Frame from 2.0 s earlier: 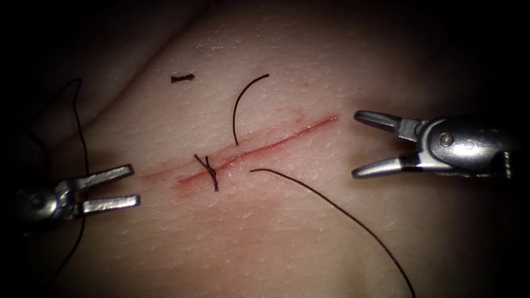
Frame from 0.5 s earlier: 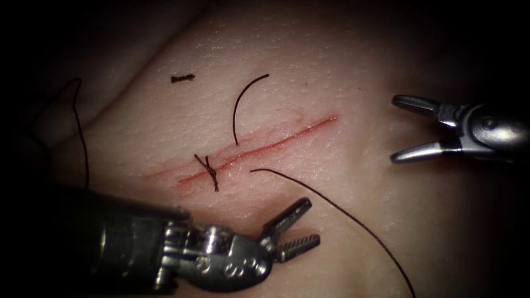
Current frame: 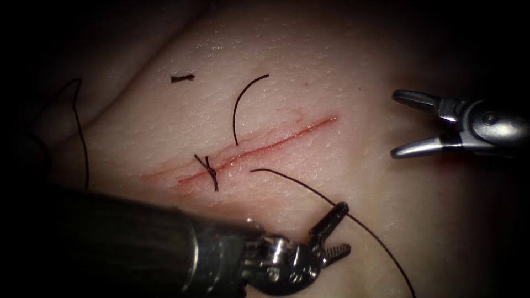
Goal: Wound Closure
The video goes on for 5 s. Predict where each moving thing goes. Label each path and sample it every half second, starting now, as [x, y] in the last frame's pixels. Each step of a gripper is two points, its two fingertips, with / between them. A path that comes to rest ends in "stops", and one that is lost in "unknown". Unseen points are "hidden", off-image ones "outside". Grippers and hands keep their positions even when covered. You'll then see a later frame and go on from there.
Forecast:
black suture thread: [306, 187] [305, 188] [302, 192] [279, 195] [269, 195] [265, 195] [266, 193] [270, 190] [273, 181] [275, 173] [275, 171]
left gripper: [345, 206]/[349, 249] [371, 210]/[372, 251] [390, 229]/[391, 238] [339, 219]/[340, 227] [320, 215]/[319, 224] [313, 211]/[312, 221] [312, 207]/[307, 232] [313, 202]/[305, 255] [317, 203]/[308, 252] [331, 213]/[320, 252] [343, 223]/[331, 256]
right gripper: [393, 95]/[392, 154] [391, 99]/[389, 157] [390, 100]/[388, 158] [348, 100]/[351, 157] [284, 121]/[294, 177] [251, 142]/[263, 197] [236, 158]/[245, 198] [235, 168]/[238, 184] [219, 140]/[221, 149] [211, 116]/[214, 125] [210, 111]/[213, 120]

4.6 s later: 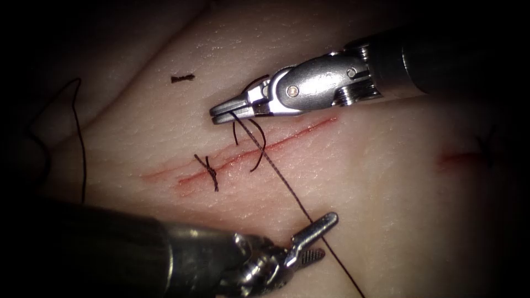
black suture thread: [275, 171] [275, 171] [275, 171] [275, 171] [230, 175] [200, 171] [191, 167] [189, 165] [193, 167] [216, 171] [243, 172]
left gripper: [335, 216]/[324, 253] [346, 225]/[334, 257] [357, 234]/[344, 261] [367, 255]/[366, 260] [265, 257]/[265, 264] [196, 282]/[197, 289] [185, 282]/[187, 290] [182, 268]/[184, 276] [182, 232]/[183, 240] [208, 190]/[209, 198] [245, 177]/[246, 185]
right gripper: [210, 112]/[213, 121] [210, 111]/[212, 120] [209, 110]/[212, 119] [209, 109]/[212, 118] [227, 118]/[229, 127] [237, 122]/[246, 158] [236, 109]/[243, 135] [208, 91]/[210, 99] [196, 109]/[198, 117] [200, 131]/[202, 140] [198, 135]/[199, 144]

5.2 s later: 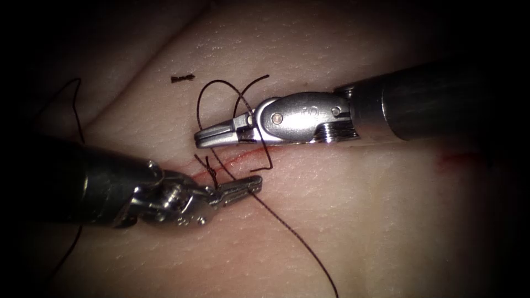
left gripper: [260, 179]/[261, 187] [277, 190]/[278, 198] [268, 202]/[268, 210] [259, 214]/[257, 223] [224, 186]/[224, 196] [209, 124]/[208, 134] [215, 92]/[214, 102] [218, 89]/[217, 98] [215, 102]/[215, 110] [215, 129]/[214, 136] [220, 128]/[219, 136]
right gripper: [195, 136]/[197, 145] [180, 105]/[186, 148] [183, 109]/[190, 155] [186, 113]/[194, 162] [194, 129]/[206, 175] [194, 149]/[212, 195] [203, 159]/[224, 204] [214, 161]/[234, 201] [223, 157]/[240, 193] [230, 158]/[240, 178] [228, 159]/[235, 173]

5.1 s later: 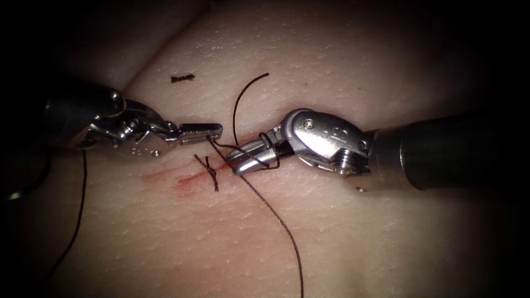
left gripper: [221, 127]/[220, 135] [225, 111]/[225, 119] [227, 134]/[226, 142] [229, 157]/[227, 165] [237, 174]/[236, 181] [246, 190]/[245, 197] [253, 200]/[252, 207] [254, 185]/[252, 194] [239, 139]/[239, 149] [230, 94]/[230, 103] [223, 95]/[223, 104]
right gripper: [227, 159]/[234, 172] [222, 148]/[243, 185] [225, 143]/[247, 185] [228, 138]/[250, 184] [225, 125]/[240, 169] [222, 111]/[230, 155] [219, 104]/[221, 147] [214, 121]/[218, 167] [209, 144]/[216, 190] [210, 165]/[232, 208] [218, 165]/[249, 206]

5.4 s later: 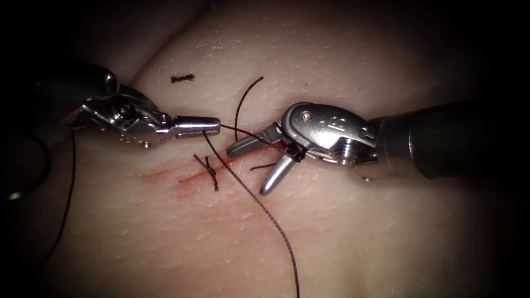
black suture thread: [259, 173] [263, 174] [267, 176] [269, 176] [272, 176] [273, 173] [270, 170] [269, 168] [264, 170] [258, 173] [219, 162]
left gripper: [219, 122]/[219, 130] [232, 145]/[232, 153] [253, 182]/[252, 189] [262, 193]/[261, 201] [261, 183]/[261, 191] [255, 159]/[255, 167] [251, 141]/[251, 148] [250, 139]/[250, 147] [239, 137]/[239, 145] [221, 131]/[221, 140] [176, 83]/[177, 92]
right gripper: [228, 153]/[263, 194] [225, 143]/[258, 185] [220, 122]/[239, 166] [226, 109]/[225, 152] [247, 100]/[234, 139] [256, 87]/[237, 119] [250, 79]/[230, 106] [246, 73]/[226, 99] [243, 78]/[228, 97] [236, 93]/[230, 101] [243, 122]/[240, 128]

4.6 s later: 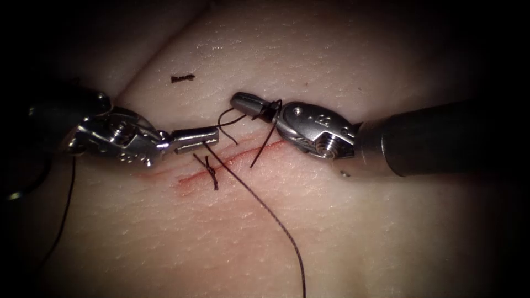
black suture thread: [257, 174] [209, 159] [182, 141] [193, 133] [197, 136] [193, 142] [189, 151] [195, 157] [194, 149] [182, 132] [184, 147]
left gripper: [217, 130]/[218, 139] [165, 71]/[167, 80] [133, 12]/[135, 18] outside outside outside outside outside outside [65, 35]/[65, 42] [101, 83]/[102, 93]
right gripper: [234, 96]/[231, 102] [246, 129]/[242, 135] [257, 161]/[254, 168] [266, 185]/[262, 191] [277, 205]/[273, 212] [281, 212]/[277, 219] [276, 213]/[272, 219] [271, 215]/[267, 223] [283, 194]/[262, 239] [288, 147]/[276, 196] [241, 133]/[234, 161]

